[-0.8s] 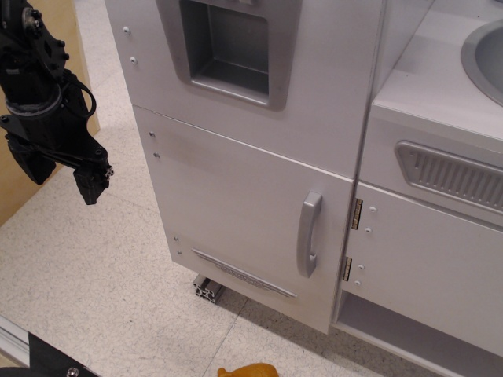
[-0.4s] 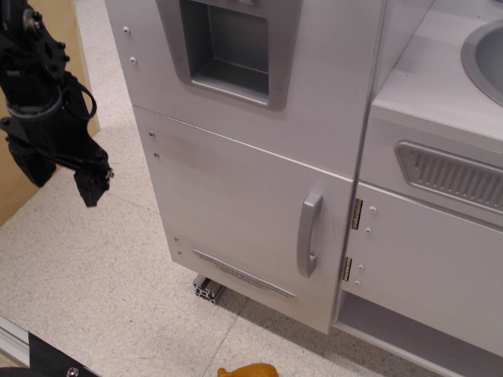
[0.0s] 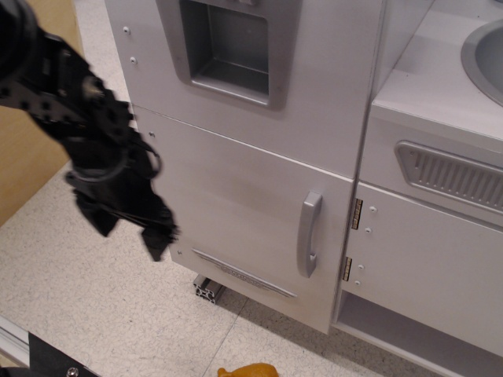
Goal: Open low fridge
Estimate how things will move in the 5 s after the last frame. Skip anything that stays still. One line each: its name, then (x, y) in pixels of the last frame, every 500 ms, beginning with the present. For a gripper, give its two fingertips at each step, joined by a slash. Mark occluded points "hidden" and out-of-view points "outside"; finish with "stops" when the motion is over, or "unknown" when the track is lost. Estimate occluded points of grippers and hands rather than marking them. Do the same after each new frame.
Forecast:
white lower fridge door: (242, 225) (242, 225) (242, 225) (241, 226) (236, 231) (231, 235) (226, 240) (226, 240) (226, 240) (223, 242) (184, 254)
black robot gripper: (105, 236)/(156, 260) (190, 235)/(247, 257) (255, 238)/(310, 259) (269, 240)/(320, 261) (247, 242)/(295, 264) (226, 243)/(271, 266) (205, 245)/(247, 269) (225, 199)/(279, 221) (272, 192)/(328, 214) (290, 214)/(341, 240) (234, 233)/(281, 261)

